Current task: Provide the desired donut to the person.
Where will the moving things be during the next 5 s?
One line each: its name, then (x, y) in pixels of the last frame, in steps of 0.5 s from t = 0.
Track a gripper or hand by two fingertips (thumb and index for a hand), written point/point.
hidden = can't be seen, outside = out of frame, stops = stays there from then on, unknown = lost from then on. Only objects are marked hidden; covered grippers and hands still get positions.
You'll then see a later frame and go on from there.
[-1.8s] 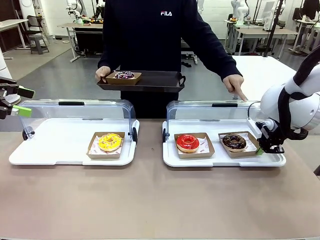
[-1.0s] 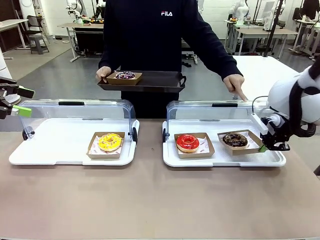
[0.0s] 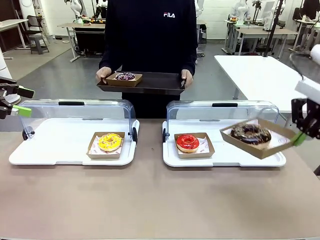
chocolate donut in cardboard box: (258, 137) (254, 121) (255, 122) (256, 122) (256, 122) (256, 122) (239, 110) (211, 91) (183, 71) (173, 74) (174, 82)
dark serving tray with handles: (141, 83) (141, 83) (141, 81) (141, 82) (141, 92) (142, 91) (143, 91) (145, 90) stops
white-drizzled sprinkle donut in cardboard box: (124, 79) (125, 79) (124, 78) (123, 79) (119, 89) (120, 88) (121, 88) (122, 87) stops
hand on the left: (103, 77)/(99, 82) (103, 77)/(99, 82) (103, 76)/(98, 81) (100, 77)/(97, 82) (92, 85)/(94, 92) (92, 84)/(95, 92) (93, 84)/(96, 91) stops
hand on the right: (183, 79)/(186, 88) (184, 79)/(186, 86) (185, 77)/(187, 84) (187, 78)/(189, 84) (193, 88)/(195, 94) (193, 87)/(194, 93) (195, 86)/(194, 93) (198, 84)/(195, 92) (201, 83)/(197, 92) stops
robot's right gripper: (294, 145)/(294, 145) (287, 127)/(287, 127) (291, 129)/(291, 130) (291, 129)/(291, 130) (291, 129)/(291, 130) (291, 129)/(291, 130) (291, 129)/(291, 130) (243, 87)/(243, 88) (202, 74)/(202, 75) (190, 82)/(190, 82) (191, 88)/(193, 91)

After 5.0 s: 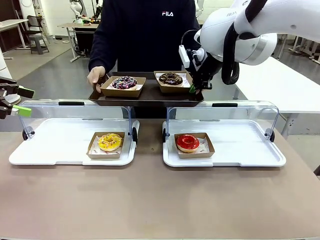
chocolate donut in cardboard box: (174, 82) (173, 84) (173, 85) (172, 82) (170, 79) (169, 76) (186, 65) (220, 59) (238, 60) (254, 72) hidden
dark serving tray with handles: (146, 90) (145, 90) (145, 91) (145, 88) (145, 84) (145, 80) (174, 73) (222, 68) (248, 67) (261, 79) (267, 88)
white-drizzled sprinkle donut in cardboard box: (123, 86) (122, 87) (122, 87) (122, 85) (123, 81) (125, 76) (155, 71) (217, 69) (250, 69) (269, 80) (274, 91)
hand on the left: (94, 82)/(98, 91) (93, 83)/(97, 91) (93, 83)/(97, 91) (94, 81)/(98, 88) (96, 77)/(100, 84) (99, 73)/(102, 79) (134, 71)/(138, 79) (209, 71)/(207, 79) (253, 73)/(252, 79) (279, 88)/(280, 94) (287, 96)/(285, 101)
hand on the right: (201, 83)/(197, 92) (200, 83)/(196, 93) (200, 83)/(195, 93) (197, 81)/(194, 90) (194, 78)/(193, 86) (190, 74)/(190, 82) (205, 61)/(207, 67) (231, 53)/(230, 58) (240, 53)/(239, 58) (251, 65)/(250, 68) outside
robot's right gripper: (191, 88)/(193, 91) (186, 76)/(189, 86) (191, 60)/(196, 76) (194, 60)/(200, 77) (192, 59)/(198, 76) (197, 51)/(202, 70) (234, 39)/(235, 61) (262, 48)/(260, 68) (272, 67)/(271, 83) (276, 72)/(275, 88) (276, 73)/(275, 88)

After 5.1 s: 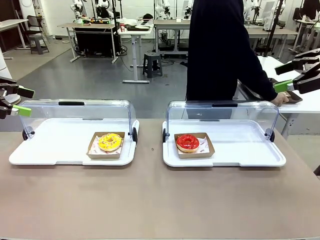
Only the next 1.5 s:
hand on the left: (288, 97)/(286, 102) (287, 98)/(284, 103) (213, 111)/(210, 119) (193, 114)/(189, 120)

